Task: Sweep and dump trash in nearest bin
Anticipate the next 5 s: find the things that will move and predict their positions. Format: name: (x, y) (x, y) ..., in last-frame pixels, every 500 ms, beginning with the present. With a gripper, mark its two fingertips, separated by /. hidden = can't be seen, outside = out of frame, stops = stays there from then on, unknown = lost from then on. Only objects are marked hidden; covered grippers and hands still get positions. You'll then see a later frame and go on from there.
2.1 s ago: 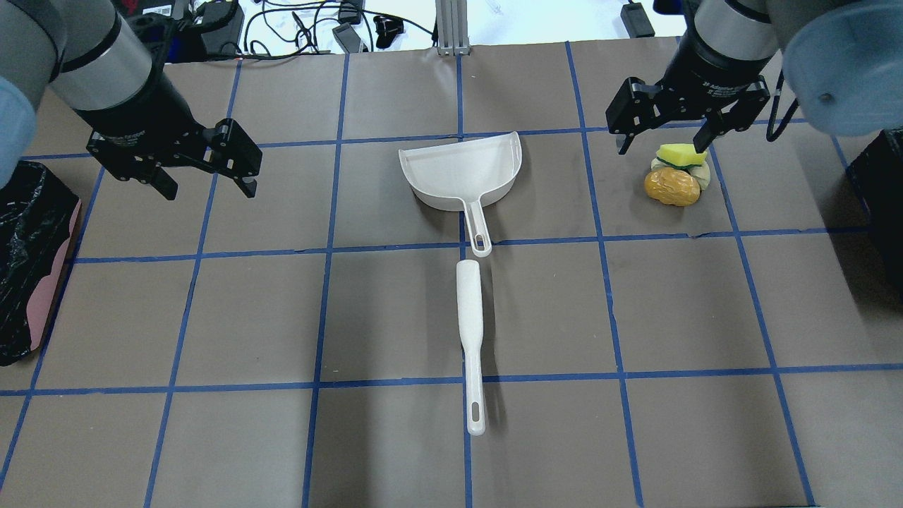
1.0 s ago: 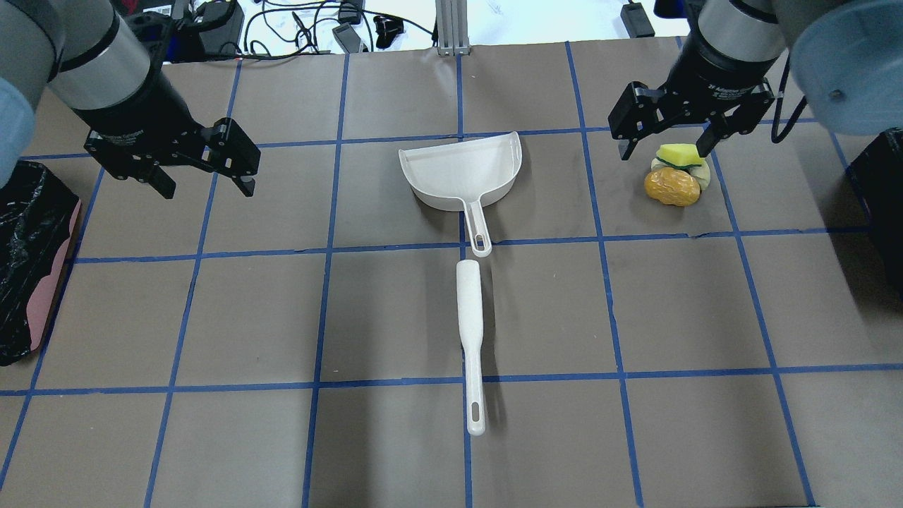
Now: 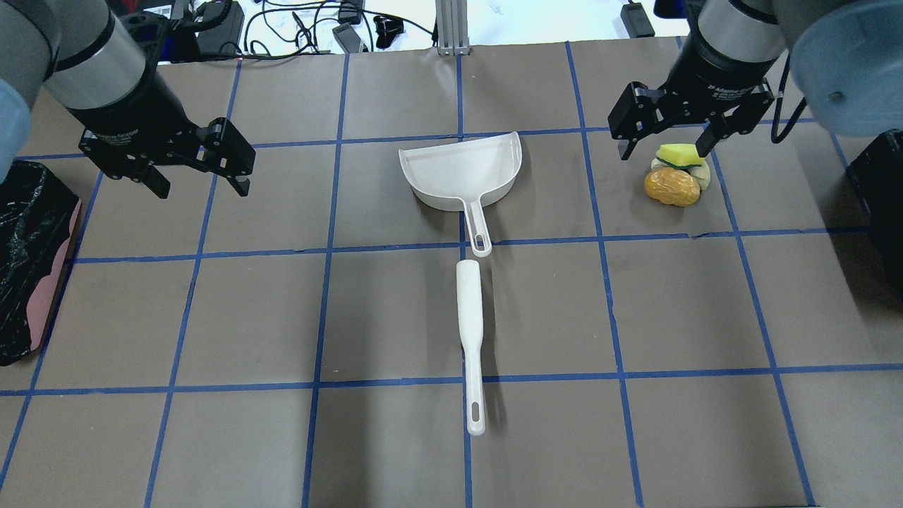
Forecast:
white dustpan: (464, 178) (464, 178) (464, 178) (464, 178) (464, 178) (464, 178) (464, 178) (464, 178) (458, 178) (459, 167) (518, 133)
white hand brush: (471, 339) (471, 339) (471, 339) (471, 339) (471, 339) (471, 339) (471, 339) (471, 339) (473, 339) (474, 335) (464, 308)
robot's left gripper: (169, 192)/(243, 190) (178, 193)/(250, 190) (229, 217)/(297, 219) (312, 271)/(377, 278) (385, 329)/(448, 336) (415, 371)/(475, 376) (438, 388)/(494, 394) (451, 407)/(503, 413) (462, 423)/(495, 427) (470, 420)/(488, 421) (463, 402)/(482, 400)
robot's right gripper: (621, 157)/(692, 157) (591, 154)/(658, 152) (515, 152)/(573, 152) (478, 148)/(533, 147) (455, 186)/(507, 178) (451, 226)/(499, 214) (450, 242)/(492, 226) (456, 247)/(496, 232) (467, 242)/(485, 236) (472, 227)/(491, 222) (540, 183)/(559, 175)

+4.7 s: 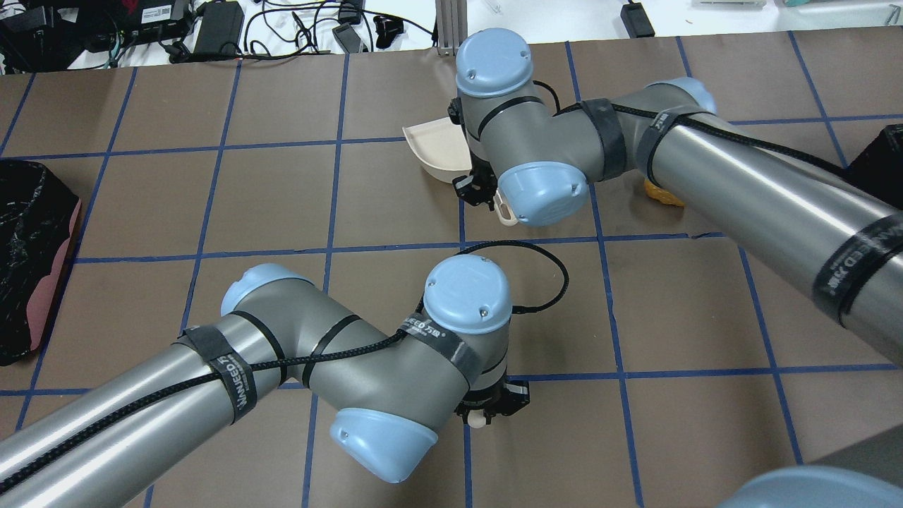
white dustpan: (470, 152) (556, 117) (648, 126) (737, 144) (792, 162) (803, 172) (787, 175) (771, 178) (759, 181) stops
white hand brush: (473, 332) (457, 290) (446, 241) (442, 194) (471, 164) (515, 152) (556, 155) (597, 158) (635, 163) (660, 173) (684, 183)
robot's left gripper: (467, 417)/(486, 417) (456, 383)/(474, 380) (435, 337)/(453, 334) (431, 281)/(448, 278) (467, 242)/(484, 237) (526, 227)/(542, 222) (593, 220)/(609, 215) (630, 223)/(646, 219) (641, 226)/(657, 222) (651, 236)/(667, 232) (694, 249)/(711, 245)
robot's right gripper: (491, 210)/(510, 204) (598, 169)/(616, 160) (737, 165)/(749, 151) (838, 172)/(843, 154) outside outside (899, 194)/(896, 177) (879, 194)/(876, 178) (864, 193)/(861, 177) stops

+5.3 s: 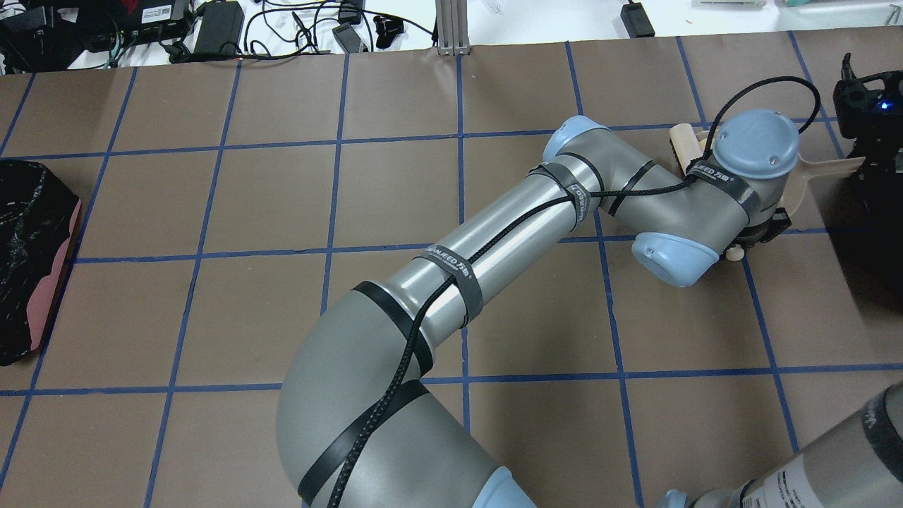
white dustpan: (759, 181) (756, 180) (747, 174) (740, 159) (750, 118) (781, 88) (837, 101) (879, 117) hidden hidden hidden
white hand brush: (705, 186) (719, 180) (684, 161) (594, 129) (523, 179) (478, 249) (460, 295) (457, 307) (455, 318) stops
orange-brown potato-like lump: hidden hidden hidden (714, 191) (737, 150) (786, 121) (835, 131) hidden hidden hidden hidden
yellow sponge piece: hidden hidden hidden (729, 166) (747, 127) (790, 91) (840, 99) hidden hidden hidden hidden
pale curved food scrap: hidden (703, 152) hidden (709, 128) (726, 88) (765, 61) (807, 71) hidden hidden hidden hidden
robot's left gripper: (719, 254)/(736, 250) (735, 253)/(753, 249) (692, 233)/(711, 229) (594, 201)/(612, 197) (524, 264)/(543, 263) (473, 330)/(492, 330) (446, 376)/(465, 376) (443, 387)/(462, 388) (441, 395)/(460, 396) (445, 395)/(463, 396) (449, 390)/(467, 390)
robot's right gripper: (856, 193)/(852, 177) (854, 193)/(850, 177) (842, 188)/(839, 172) (835, 194)/(833, 178) (832, 175)/(832, 159) (870, 142)/(870, 124) outside outside outside outside outside

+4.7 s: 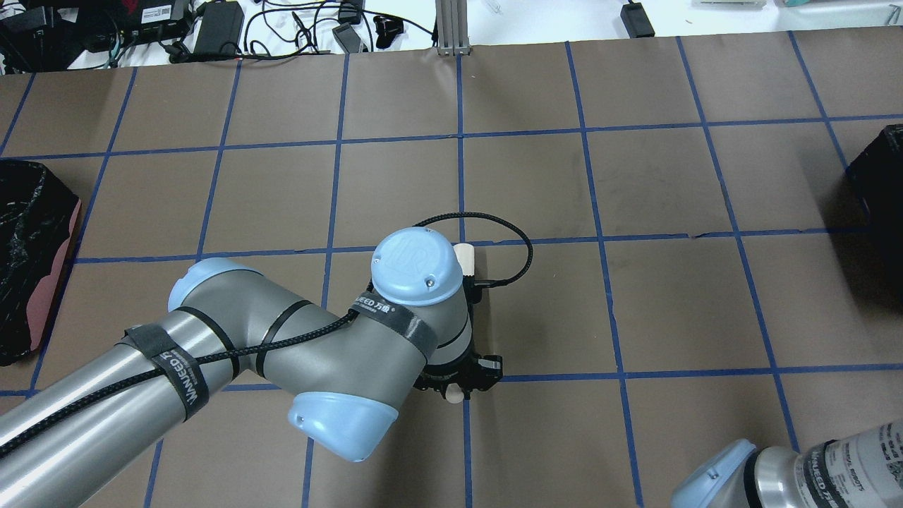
robot's left gripper: (447, 393)/(465, 393) (449, 388)/(467, 389) (448, 389)/(466, 390) (447, 390)/(465, 391) (443, 393)/(466, 394) (444, 382)/(473, 384) (426, 305)/(491, 307) (315, 189)/(385, 182) (185, 149)/(255, 133) (197, 162)/(266, 145) (169, 176)/(243, 170)

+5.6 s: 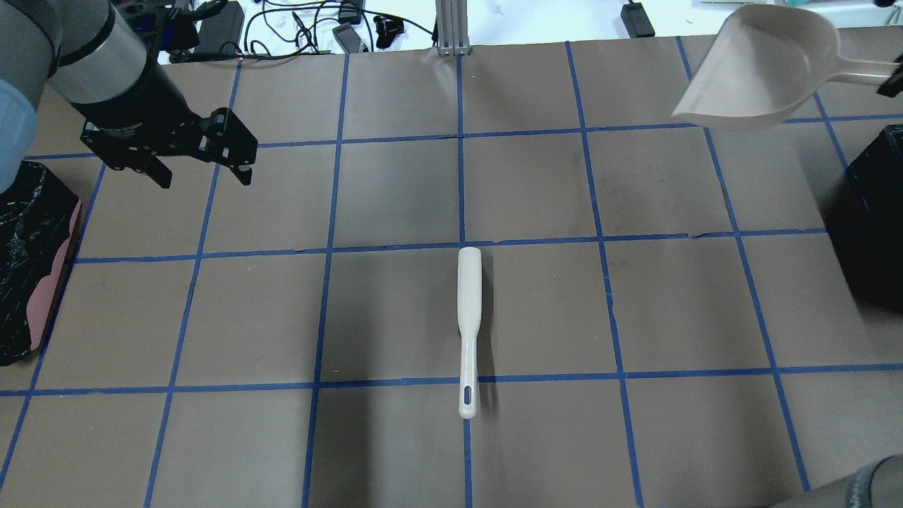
white dustpan: (770, 68) (670, 69) (569, 78) (495, 108) (460, 153) (461, 167) (463, 169) (461, 171) stops
robot's left gripper: (171, 182)/(245, 179) (189, 186)/(263, 184) (201, 189)/(275, 188) (203, 191)/(276, 191) stops
robot's right gripper: (886, 103)/(894, 84) (745, 110)/(761, 96) (598, 133)/(618, 127) (507, 163)/(526, 161) (461, 207)/(480, 205) (464, 220)/(483, 217) (467, 223)/(486, 220) (462, 224)/(482, 221) (462, 227)/(481, 225) (462, 227)/(482, 224) (448, 225)/(492, 220)

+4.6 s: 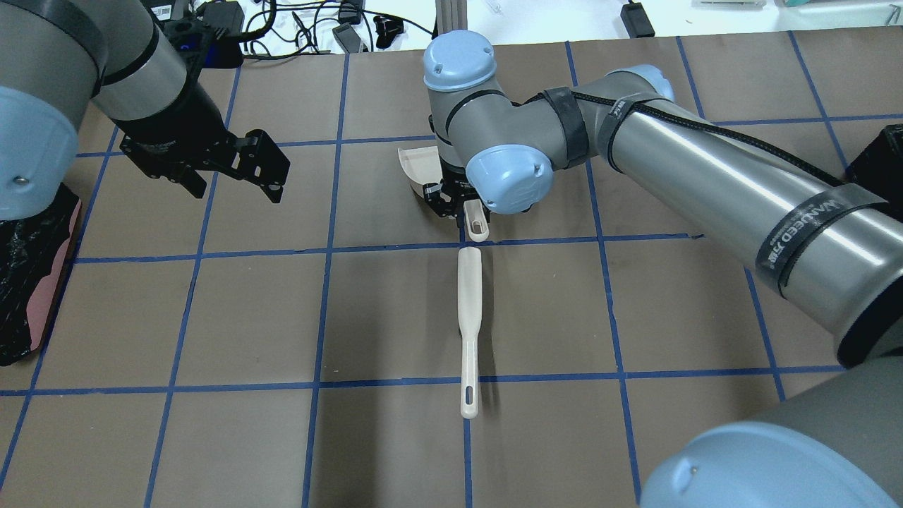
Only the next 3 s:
robot's right gripper: (460, 227)/(483, 224) (445, 224)/(496, 219) (451, 209)/(505, 202) (508, 171)/(566, 163) (569, 146)/(635, 137) (610, 141)/(682, 132) (627, 141)/(705, 133)

